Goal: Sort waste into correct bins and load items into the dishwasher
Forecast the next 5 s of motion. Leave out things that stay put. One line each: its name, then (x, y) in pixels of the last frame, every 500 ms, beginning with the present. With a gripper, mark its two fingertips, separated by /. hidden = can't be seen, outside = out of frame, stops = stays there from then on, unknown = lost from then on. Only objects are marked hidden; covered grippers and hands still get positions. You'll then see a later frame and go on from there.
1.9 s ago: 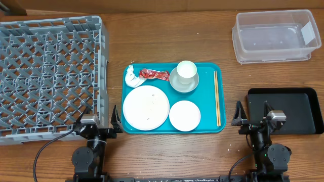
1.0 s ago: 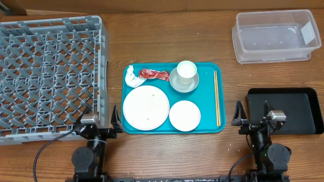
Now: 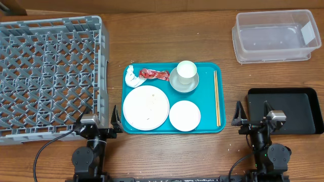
robot's left gripper: (90, 109)/(115, 107) (101, 102)/(119, 114) (98, 91)/(123, 93) (118, 76)/(144, 77) (132, 66)/(156, 69) (150, 70)/(173, 72) (176, 97)/(194, 100) (189, 106)/(202, 105) (191, 112)/(202, 111) (195, 114)/(195, 113) (200, 91)/(200, 91)

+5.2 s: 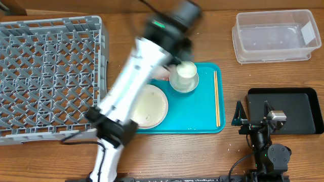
small pale pink bowl: hidden (67, 34) (45, 46) (39, 50) (39, 57) (40, 65) (41, 75) stops
robot's left gripper: (169, 56)/(169, 56) (75, 28)/(75, 28) (38, 43)/(38, 43) (33, 45)/(33, 45) (42, 51)/(42, 50) (29, 66)/(27, 61) outside (50, 50)/(50, 50) (151, 45)/(165, 45) (194, 58)/(204, 65) (192, 71)/(200, 75)

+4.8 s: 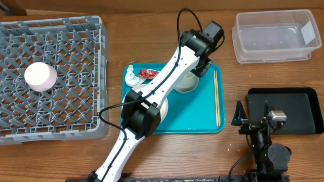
white cup: (186, 72) (186, 72) (169, 46) (72, 20) (46, 32) (51, 40) (53, 36) (55, 32) (56, 33) (52, 40) (50, 46)
robot's left gripper: (191, 65)/(200, 70) (195, 75)/(196, 75) (187, 36)/(187, 36) (72, 14)/(72, 14) (38, 30)/(38, 29) (42, 37)/(42, 36) (40, 35)/(40, 35) (47, 29)/(47, 29) (51, 32)/(51, 32) (42, 46)/(41, 43) (5, 49)/(5, 45)

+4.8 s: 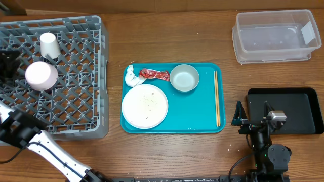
grey bowl: (184, 78) (184, 78) (184, 78) (184, 78) (184, 78) (184, 78) (184, 78) (184, 78) (184, 78) (184, 81) (133, 60)
robot's left gripper: (20, 59)/(18, 50) (15, 31)/(15, 31) (53, 24)/(53, 24) (50, 37)/(50, 37) (30, 53)/(30, 53) (64, 17)/(65, 7) (167, 41)/(186, 39) (194, 72)/(206, 76) (194, 86)/(201, 88) (199, 84)/(199, 84) (168, 49)/(169, 49)

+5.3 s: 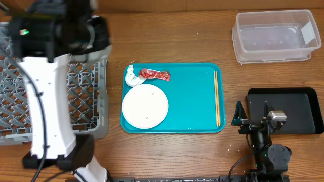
grey bowl: (90, 47) (66, 82) (47, 81) (42, 87) (38, 96) (37, 108) (36, 113) stops
robot's left gripper: (102, 45)/(102, 45) (66, 76)/(66, 76) (41, 81)/(41, 81) (41, 82)/(41, 82) (29, 94)/(29, 94) (24, 112)/(22, 104) outside (10, 65)/(10, 65) (146, 54)/(172, 57) (156, 67)/(179, 76) (168, 77)/(192, 84)

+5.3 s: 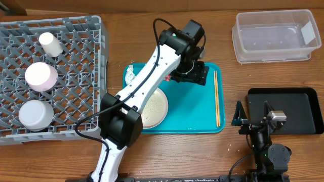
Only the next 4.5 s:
robot's left gripper: (187, 81)/(206, 83) (199, 73)/(216, 73) (207, 80)/(221, 80) (205, 84)/(218, 83) (205, 84)/(218, 83) (206, 82)/(219, 81) (204, 85)/(217, 84) (205, 85)/(216, 84) (206, 85)/(212, 84) (210, 84)/(210, 84)

